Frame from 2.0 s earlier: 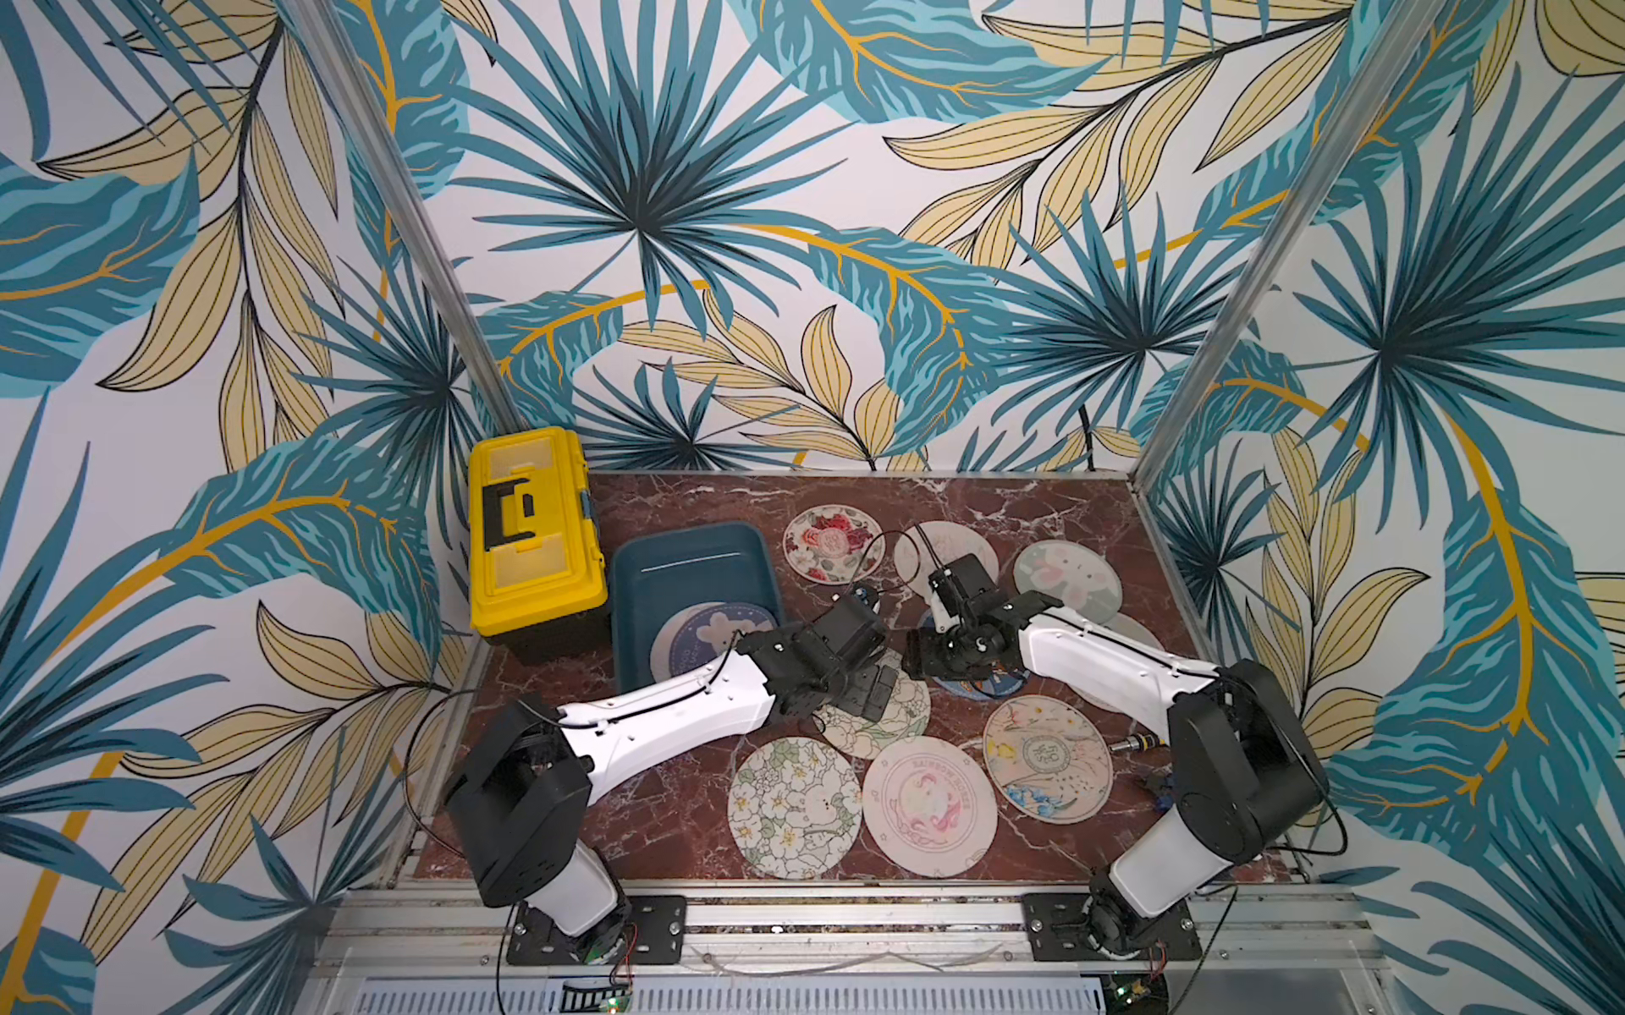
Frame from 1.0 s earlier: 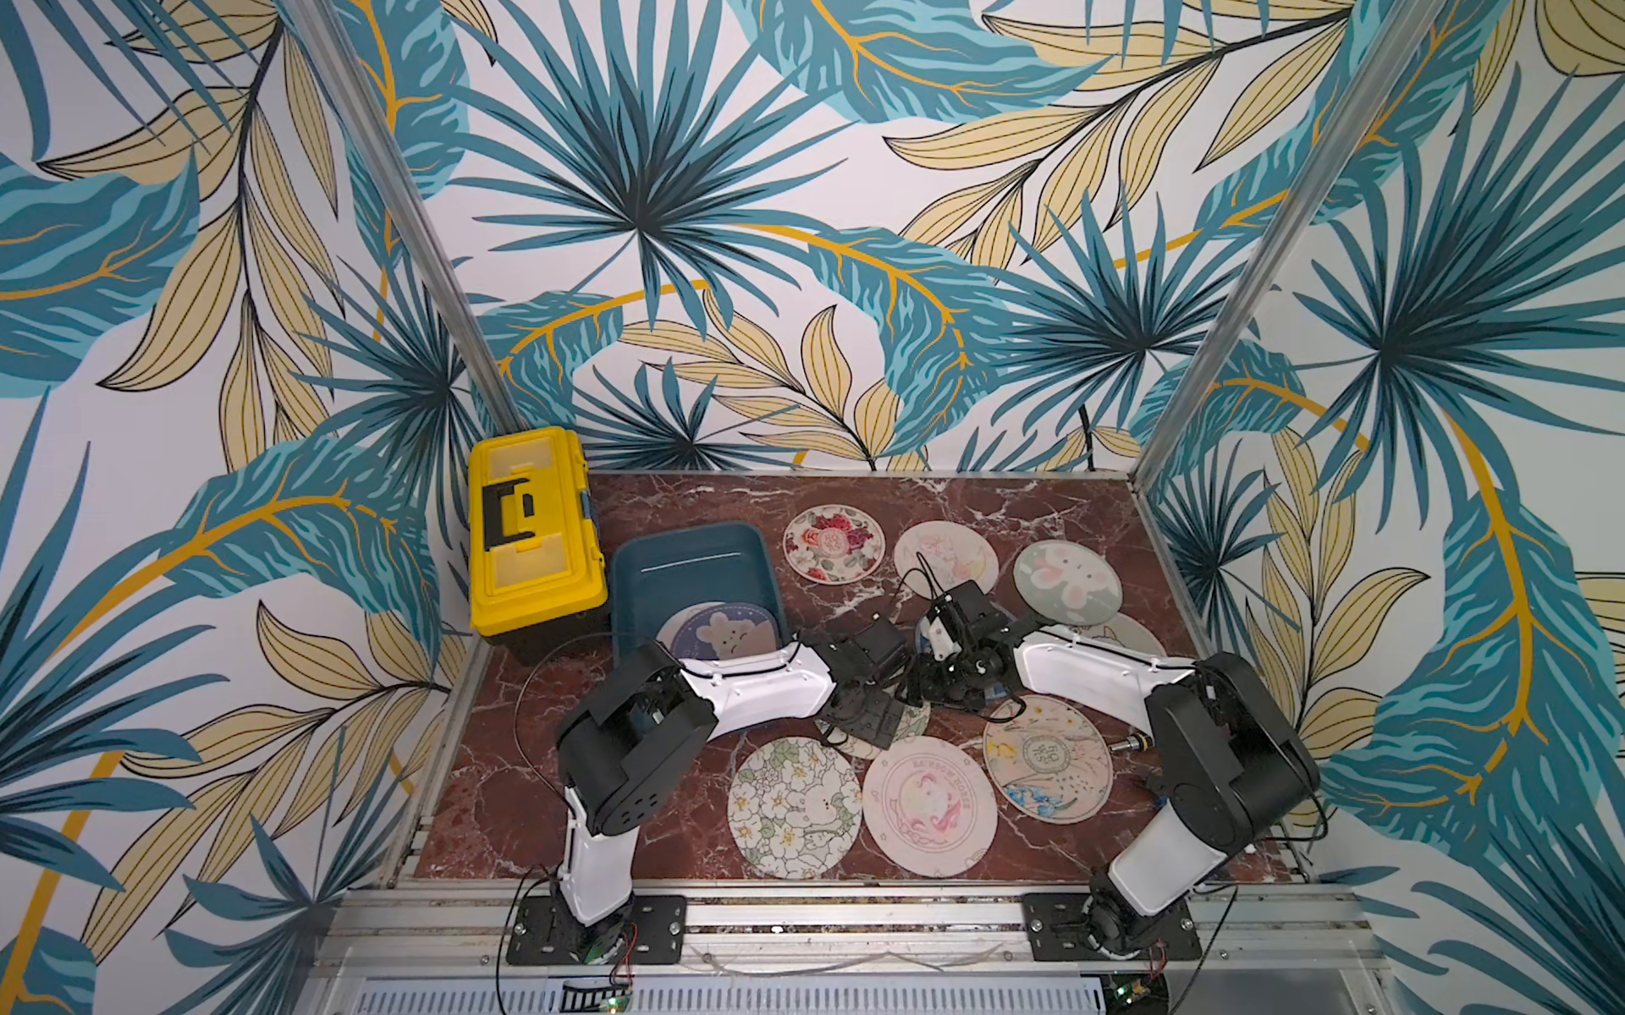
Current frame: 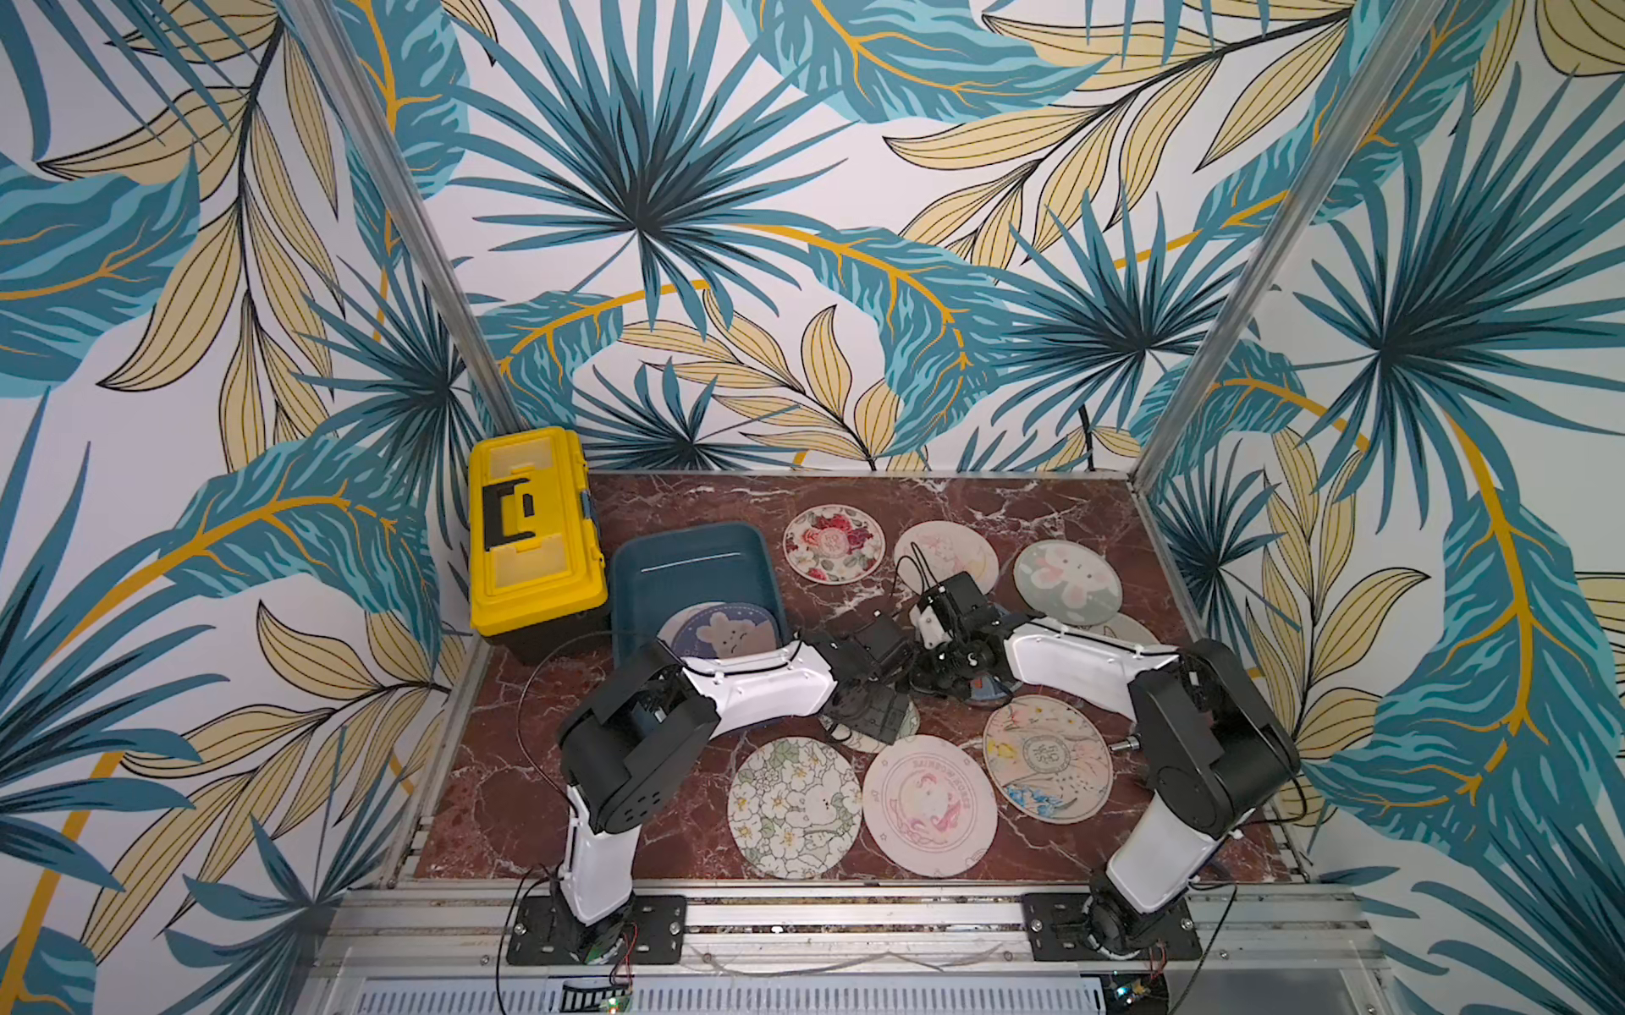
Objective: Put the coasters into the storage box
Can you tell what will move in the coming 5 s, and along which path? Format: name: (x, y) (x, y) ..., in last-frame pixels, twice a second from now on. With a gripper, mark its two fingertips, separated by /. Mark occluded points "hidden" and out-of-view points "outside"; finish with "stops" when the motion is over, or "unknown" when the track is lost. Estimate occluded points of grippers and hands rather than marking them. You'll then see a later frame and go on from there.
pale green leafy coaster: (868, 705) (884, 662) (885, 614) (825, 588) (749, 600) (723, 631) (726, 652) stops
left gripper: (906, 705)/(891, 743) (916, 659)/(899, 702) (870, 613)/(860, 662) (816, 607)/(814, 657) (768, 608)/(773, 653) (749, 607)/(757, 651) (752, 607)/(760, 651) (757, 608)/(765, 654) (774, 612)/(777, 658) (824, 612)/(821, 660) (913, 616)/(902, 662)
right gripper: (911, 678)/(909, 690) (911, 632)/(908, 645) (895, 599)/(895, 612) (839, 576)/(842, 588) (767, 587)/(772, 600) (742, 607)/(747, 619) (746, 614)/(754, 632) (750, 608)/(761, 637) (770, 597)/(782, 633) (825, 589)/(833, 629) (903, 589)/(902, 629)

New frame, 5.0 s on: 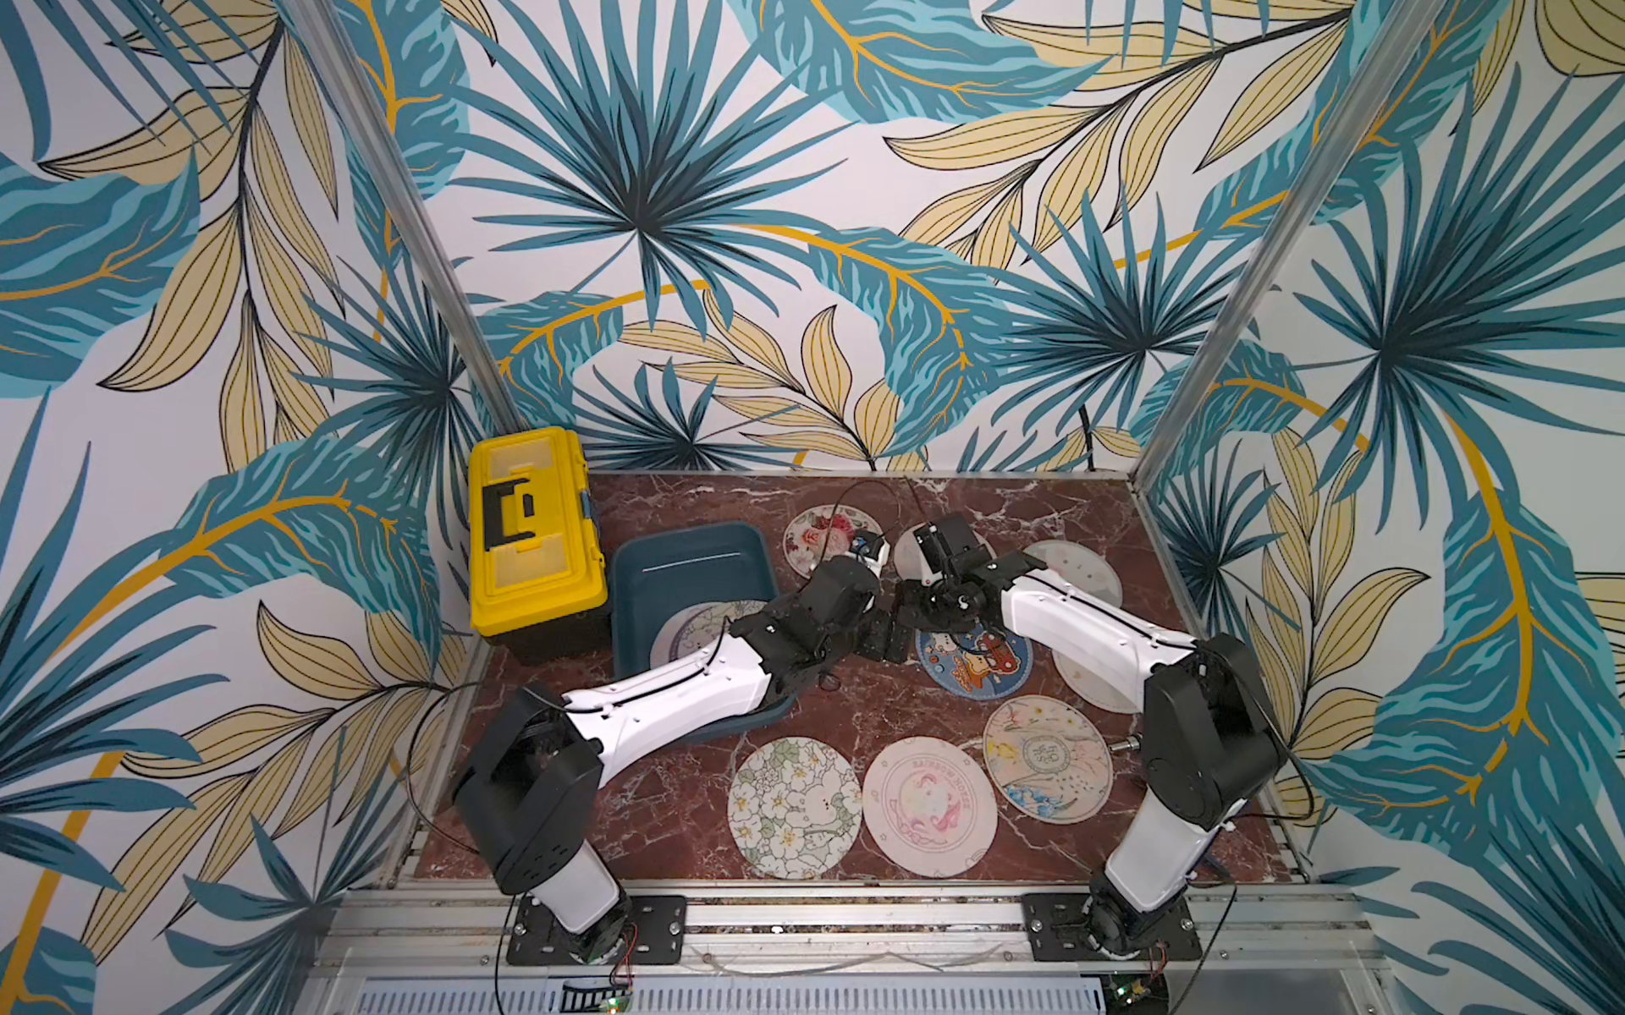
blue cartoon coaster: (972, 650) (972, 650) (972, 650) (972, 650) (972, 650) (977, 650) (980, 652) (974, 643) (943, 591) (841, 545) (751, 554)
left gripper: (909, 617)/(899, 662) (967, 614)/(950, 657) (974, 623)/(952, 666) (965, 634)/(944, 673) (964, 631)/(950, 665) (967, 637)/(956, 666) (953, 644)/(945, 665) (947, 638)/(939, 658) (926, 610)/(920, 626) (840, 586)/(837, 599) (765, 594)/(764, 607)
right gripper: (899, 589)/(899, 629) (955, 591)/(952, 632) (978, 589)/(973, 630) (997, 595)/(990, 631) (1002, 596)/(995, 632) (1003, 594)/(993, 630) (1001, 594)/(993, 629) (999, 592)/(989, 628) (992, 583)/(982, 619) (946, 571)/(935, 606) (900, 557)/(896, 596)

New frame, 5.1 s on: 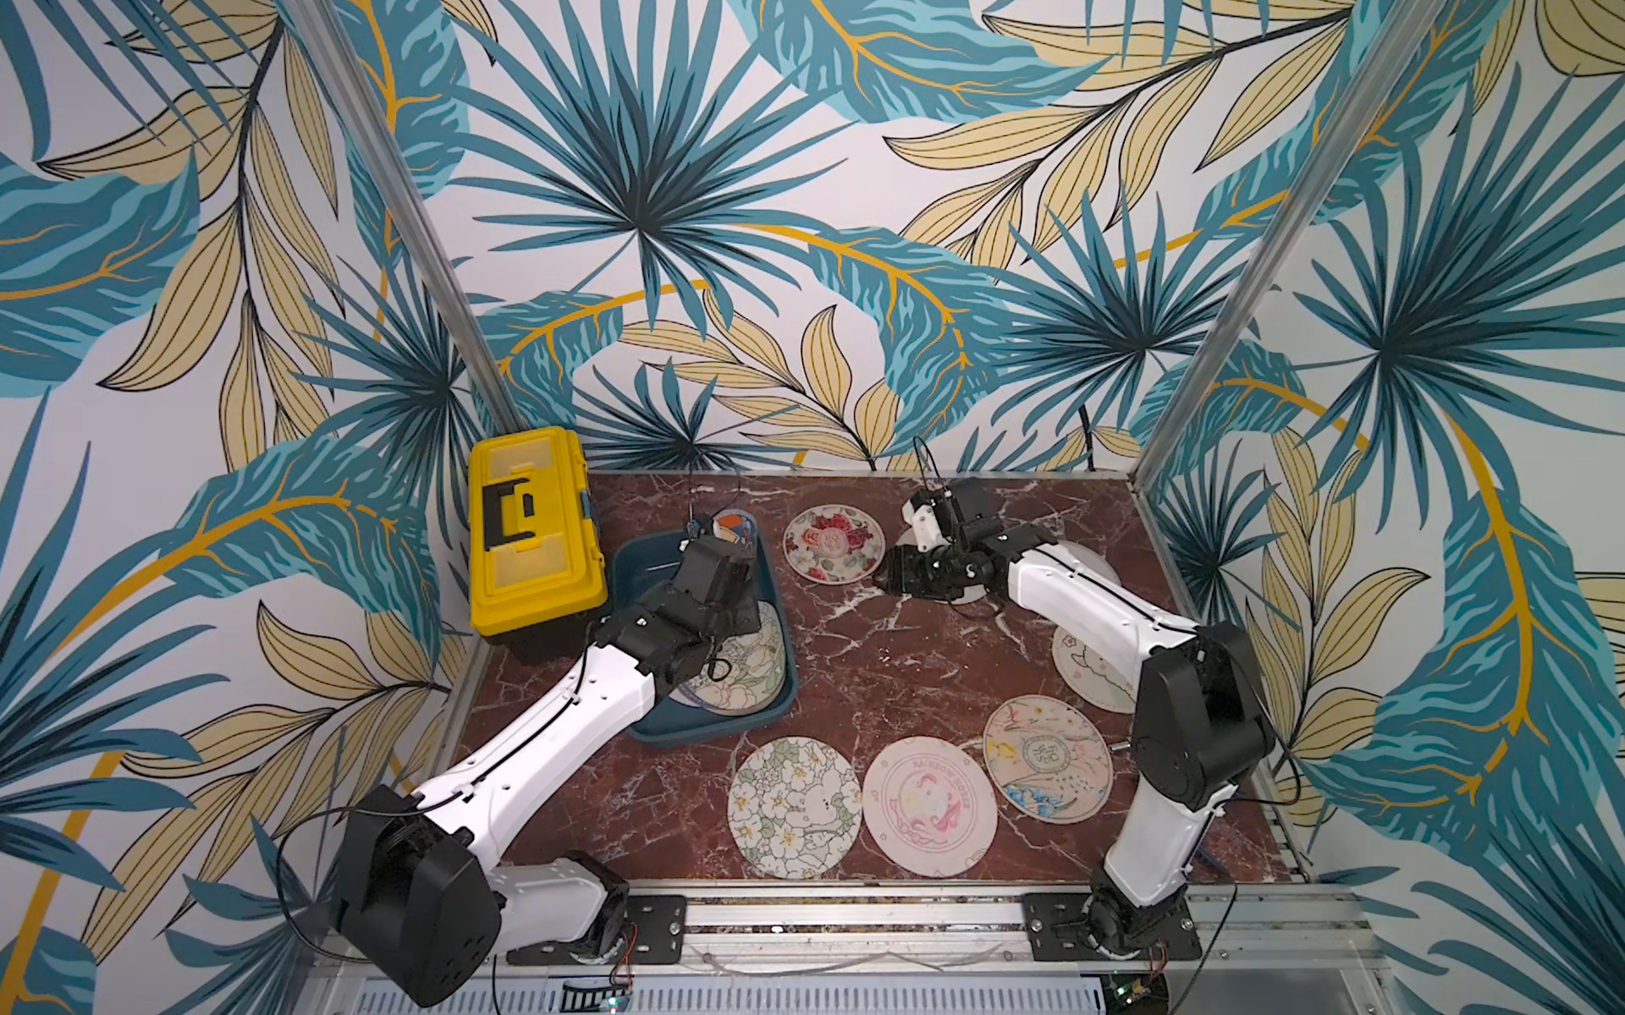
blue cartoon coaster: (729, 561) (716, 622) (714, 637) stops
left gripper: (747, 599)/(747, 612) (724, 627)/(721, 639) (724, 624)/(719, 645) (734, 614)/(719, 662) (766, 641)/(749, 688) (794, 712)/(776, 756) (828, 773)/(801, 820) (828, 787)/(794, 841) stops
right gripper: (889, 553)/(886, 594) (884, 553)/(881, 594) (878, 558)/(876, 599) (873, 571)/(871, 609) (866, 605)/(866, 644) (854, 653)/(857, 691) (843, 702)/(849, 740) (835, 725)/(844, 762) (834, 740)/(845, 776) stops

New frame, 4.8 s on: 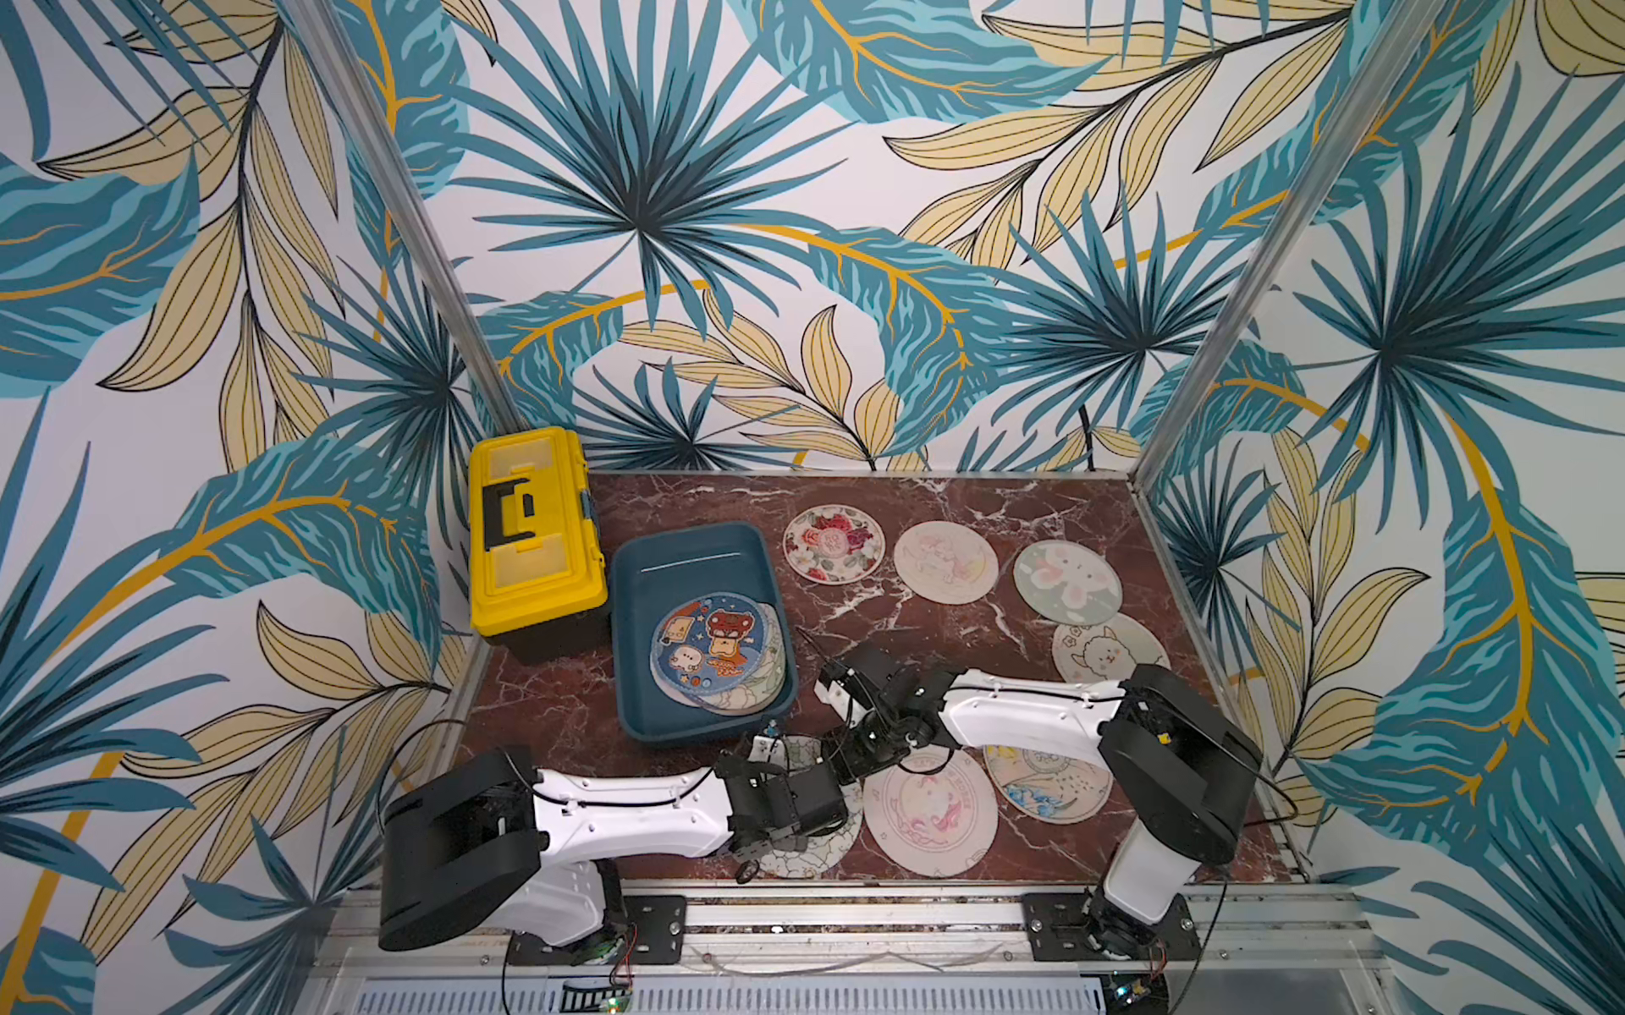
green and white floral coaster: (795, 807) (795, 804) (810, 773) (824, 741) (807, 702) (749, 661) (698, 639) (711, 660) stops
left gripper: (835, 794)/(802, 850) (838, 792)/(805, 848) (846, 773)/(820, 824) (855, 754)/(835, 801) (831, 715)/(819, 764) (770, 650)/(770, 700) (719, 612)/(728, 660) (726, 614)/(736, 662) (735, 609)/(744, 658) (745, 605)/(753, 653) (764, 609)/(764, 660)
right gripper: (833, 749)/(845, 779) (833, 759)/(840, 771) (839, 738)/(846, 750) (846, 716)/(851, 729) (826, 684)/(832, 697) (778, 644)/(785, 656) (734, 617)/(741, 630) (724, 642)/(731, 657) (735, 624)/(745, 648) (747, 605)/(759, 639) (790, 601)/(800, 642)

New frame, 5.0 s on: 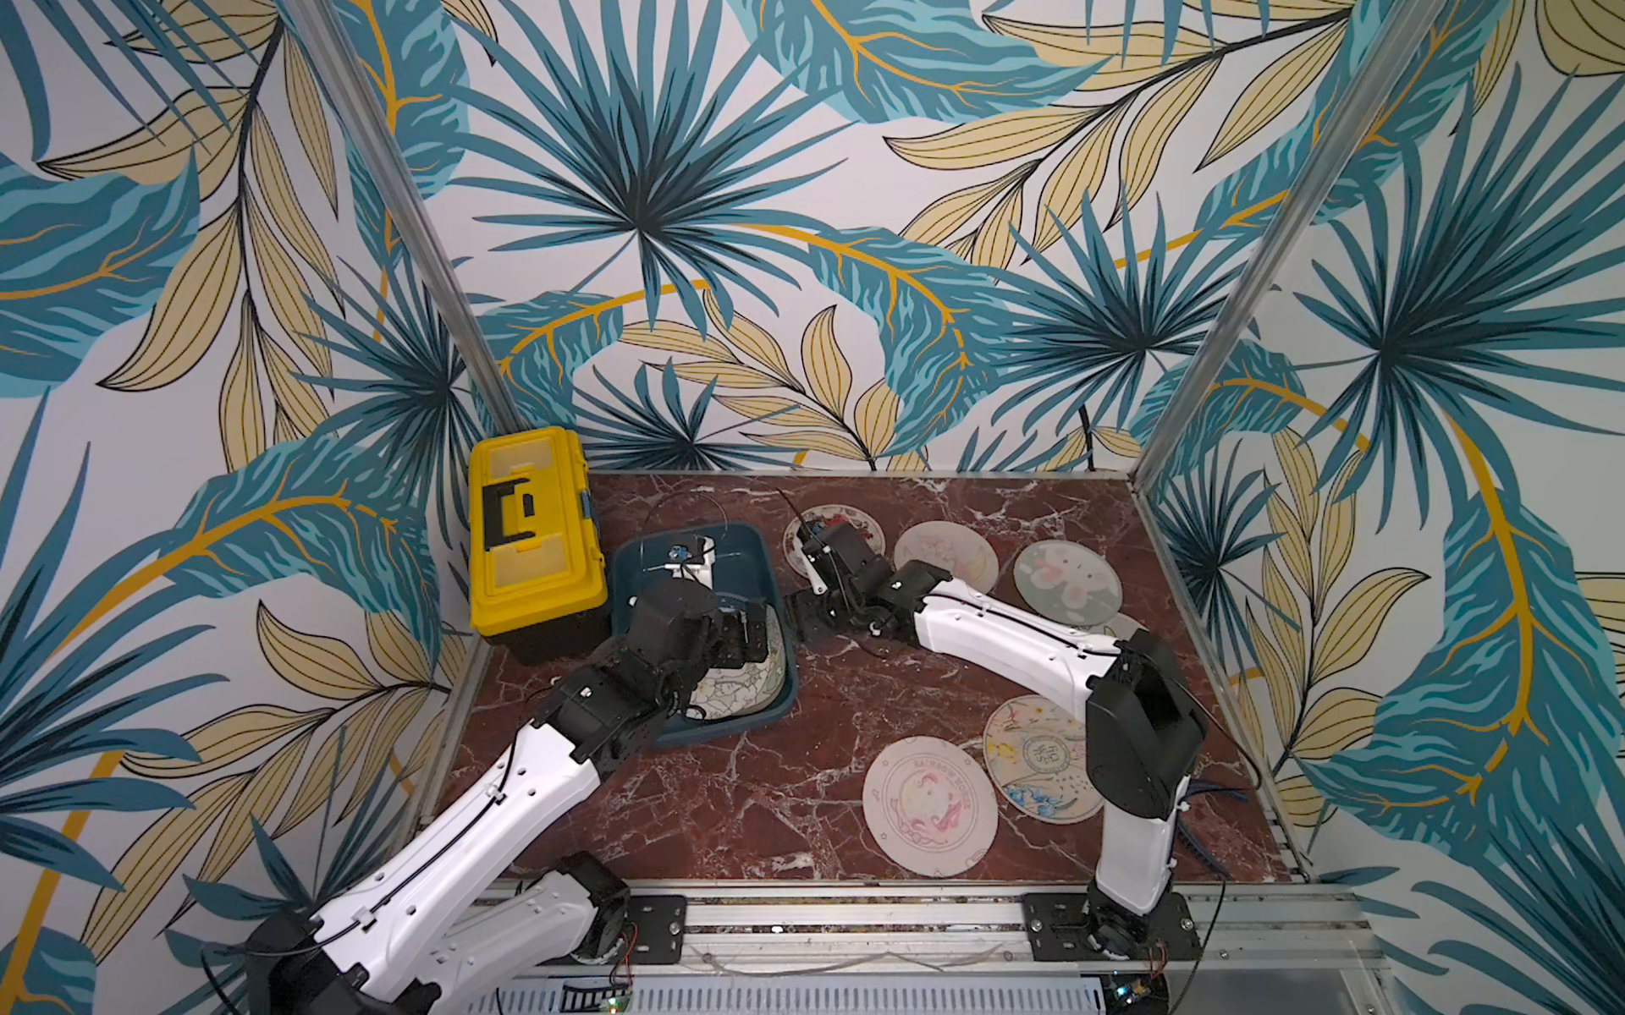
large pink coaster: (929, 804) (929, 804) (929, 804) (929, 804) (927, 805) (923, 806) (916, 805) (913, 791) (914, 743) (890, 669) (831, 616)
left gripper: (764, 609)/(764, 660) (807, 647)/(797, 695) (858, 698)/(843, 743) (922, 742)/(898, 788) (932, 758)/(906, 801) (928, 768)/(903, 807) (928, 771)/(903, 809) (926, 759)/(901, 799) (915, 707)/(893, 752) (847, 647)/(835, 695) (775, 622)/(777, 673)
right gripper: (790, 601)/(800, 642) (858, 642)/(868, 683) (909, 698)/(914, 741) (943, 730)/(944, 775) (952, 745)/(951, 788) (956, 757)/(952, 796) (950, 766)/(948, 790) (940, 757)/(940, 772) (928, 712)/(928, 727) (891, 642)/(893, 657) (830, 592)/(833, 607)

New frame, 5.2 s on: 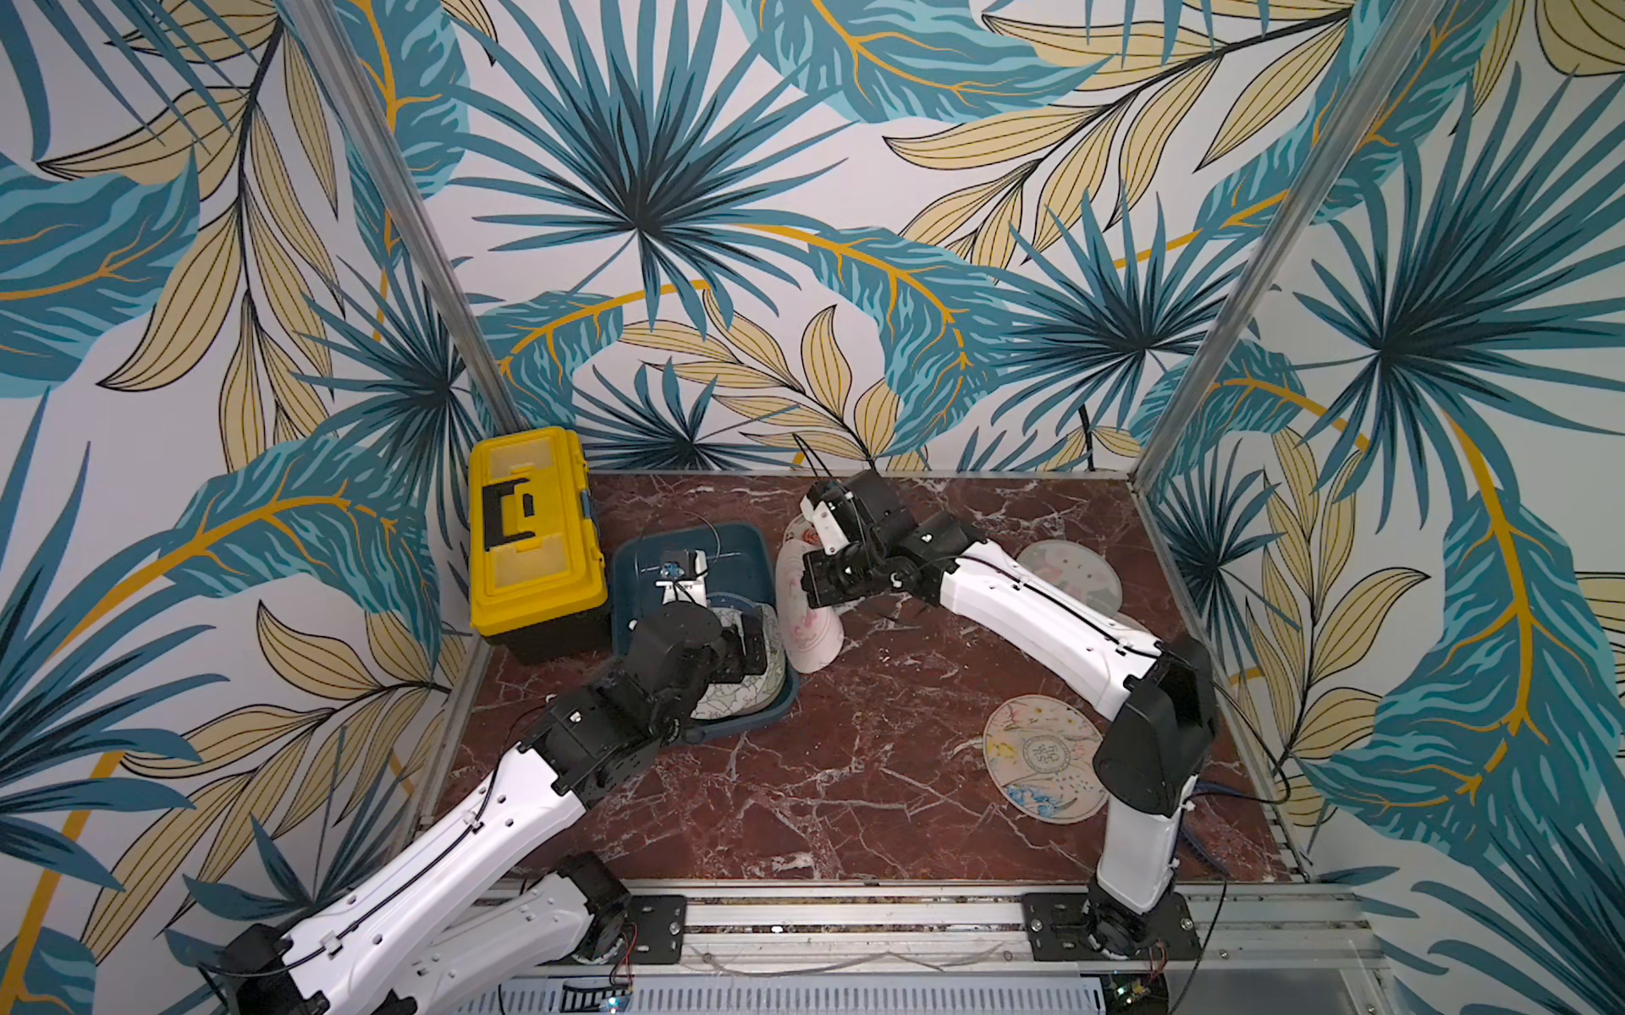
large pink coaster: (807, 604) (726, 619) (701, 657) (710, 657) stops
left gripper: (759, 619)/(764, 672) (739, 617)/(747, 670) (734, 627)/(741, 675) (739, 629)/(746, 677) (744, 632)/(749, 678) (745, 631)/(750, 678) (753, 630)/(757, 678) (804, 617)/(802, 666) (880, 583)/(872, 631) (920, 566)/(912, 608) (934, 566)/(927, 604)
right gripper: (807, 581)/(810, 596) (736, 589)/(741, 604) (714, 619)/(721, 634) (721, 610)/(733, 642) (721, 607)/(734, 642) (724, 598)/(737, 636) (746, 589)/(758, 628) (822, 560)/(829, 600) (897, 539)/(896, 579) (934, 528)/(929, 566) (957, 530)/(952, 566)

